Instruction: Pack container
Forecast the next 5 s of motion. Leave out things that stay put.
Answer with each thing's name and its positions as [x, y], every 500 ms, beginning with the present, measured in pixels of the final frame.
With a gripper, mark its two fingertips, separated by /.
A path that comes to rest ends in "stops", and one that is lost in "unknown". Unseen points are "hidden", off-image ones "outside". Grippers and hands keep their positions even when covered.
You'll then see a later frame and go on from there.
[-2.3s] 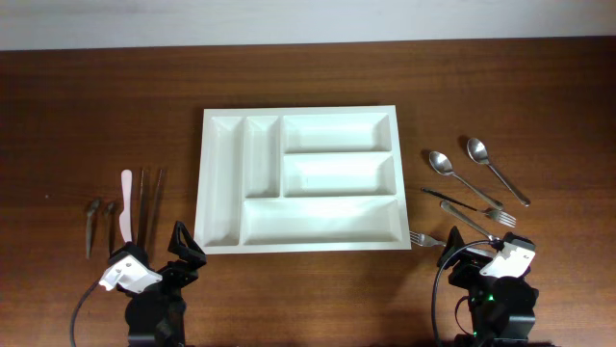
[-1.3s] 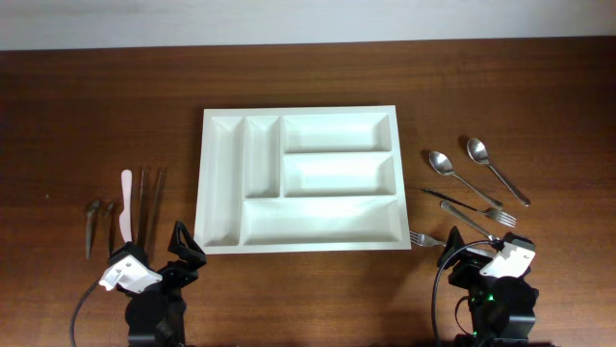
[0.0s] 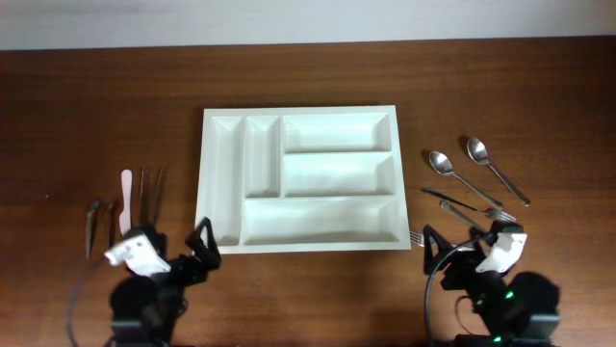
large metal spoon: [498, 172] [498, 172] [498, 172] [498, 172] [498, 172] [498, 172] [500, 172] [490, 166] [477, 139] [464, 112] [366, 125]
robot's left gripper: [164, 230]/[205, 215] [129, 186]/[179, 165] [140, 198]/[186, 178] [146, 204]/[190, 185] stops
robot's right gripper: [428, 226]/[470, 228] [463, 164]/[519, 169] [444, 194]/[484, 192] [443, 170]/[485, 165] [489, 167]/[526, 167] [482, 167]/[514, 166] [487, 169]/[498, 169] [491, 171]/[492, 171] [493, 168]/[493, 169] [440, 103]/[440, 103] [339, 120]/[339, 120]

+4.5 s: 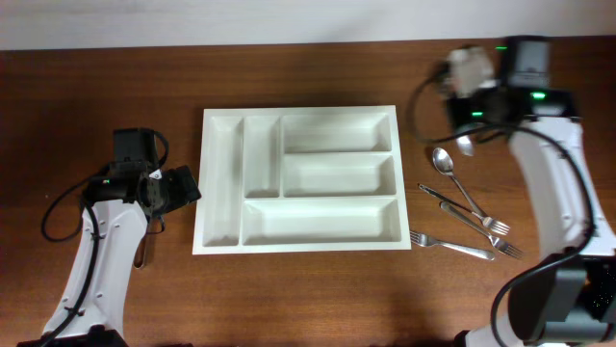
large metal spoon: [464, 112] [366, 125] [344, 134] [340, 142] stops
large metal spoon: [460, 184] hidden hidden [460, 184] [460, 184] [460, 184] [460, 184] [461, 172] [454, 136] [381, 121] [353, 134]
slim dark-handled fork: [464, 208] [464, 208] [464, 208] [464, 208] [464, 208] [464, 208] [464, 208] [460, 198] [446, 174] [449, 206] [449, 212]
silver fork: [481, 229] [481, 229] [481, 229] [481, 229] [481, 229] [481, 229] [481, 229] [490, 226] [503, 222] stops
robot's right gripper: [440, 103]/[440, 103] [339, 120]/[339, 120] [340, 136]/[348, 116] [463, 100]/[495, 93] [461, 157]/[484, 155] [442, 183]/[461, 177] [449, 181]/[461, 178] [453, 183]/[453, 183] [446, 120]/[446, 120] [362, 109]/[362, 108] [341, 135]/[341, 135]

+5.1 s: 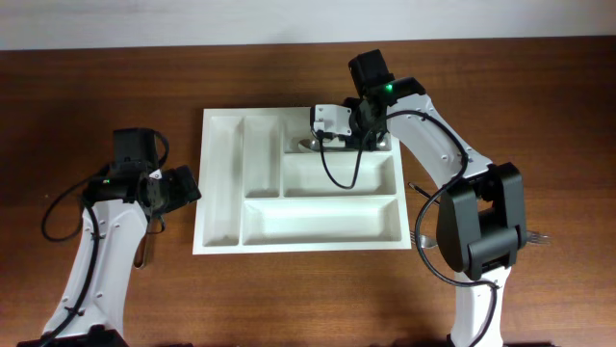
silver fork: [503, 227] [503, 227] [503, 227] [503, 227] [503, 227] [503, 228] [505, 230] [512, 191] [429, 149] [375, 152] [353, 170]
robot's right gripper: [341, 139]/[341, 131] [378, 104]/[401, 76] [534, 95]/[584, 102] [513, 187]/[526, 220] [501, 210]/[503, 237] [501, 220]/[502, 242] [502, 231]/[502, 231] [511, 186]/[512, 187] [431, 128]/[431, 128] [360, 148]/[360, 148] [354, 163]/[354, 161]

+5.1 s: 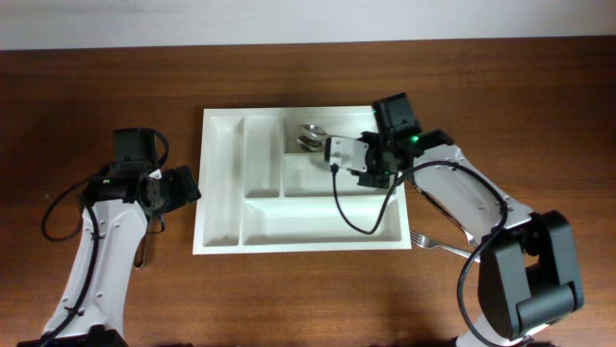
slim dark-handled fork: [453, 221] [453, 221] [453, 221] [453, 221] [454, 221] [455, 221] [472, 201] [423, 168] [375, 157] [357, 166] [340, 174]
silver fork: [452, 249] [452, 249] [452, 249] [452, 249] [452, 249] [452, 249] [423, 266] [411, 273] stops
robot's right gripper: [348, 169]/[348, 162] [363, 141]/[384, 116] [471, 156]/[503, 173] [454, 204]/[480, 203] [452, 220]/[472, 210] [449, 227]/[460, 221] [469, 217]/[470, 217] [432, 140]/[432, 140] [348, 173]/[348, 173] [348, 170]/[361, 141] [396, 131]/[424, 116]

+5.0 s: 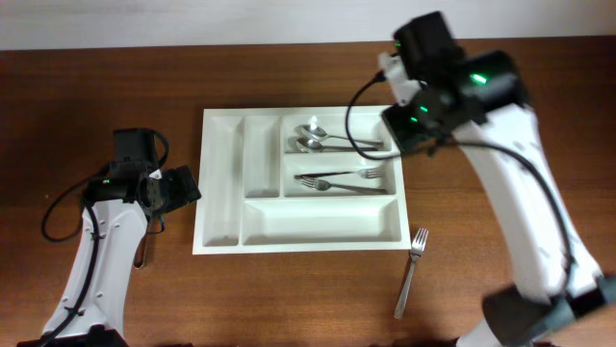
silver fork: [411, 273] [411, 273] [411, 273] [411, 273] [414, 267] [427, 240] hidden hidden [354, 170] [347, 183] [345, 186]
robot's right gripper: [396, 131]/[424, 116] [433, 206]/[480, 207] [403, 266]/[440, 279] [399, 270]/[423, 280] [411, 272]/[411, 272] [431, 250]/[431, 250] [400, 175]/[400, 175] [365, 169]/[365, 168] [345, 167]/[345, 167] [342, 138]/[356, 113] [489, 84]/[534, 81]

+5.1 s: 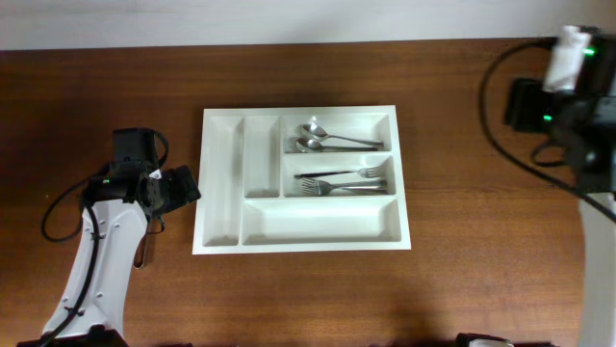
small metal teaspoon: hidden hidden hidden [91, 227] [91, 227] [91, 227] [91, 227] [90, 224] [81, 204] [76, 193] hidden
robot's left gripper: [145, 204]/[190, 185] [145, 204]/[190, 185] [159, 200]/[202, 182] [83, 159]/[133, 145] [42, 214]/[75, 201] [59, 214]/[89, 206] [75, 217]/[102, 212] [90, 220]/[99, 218] [92, 218]/[92, 218] [117, 156]/[117, 156] [253, 117]/[253, 117]
robot's right gripper: [512, 91]/[558, 94] [522, 90]/[588, 101] [518, 90]/[584, 101] stops

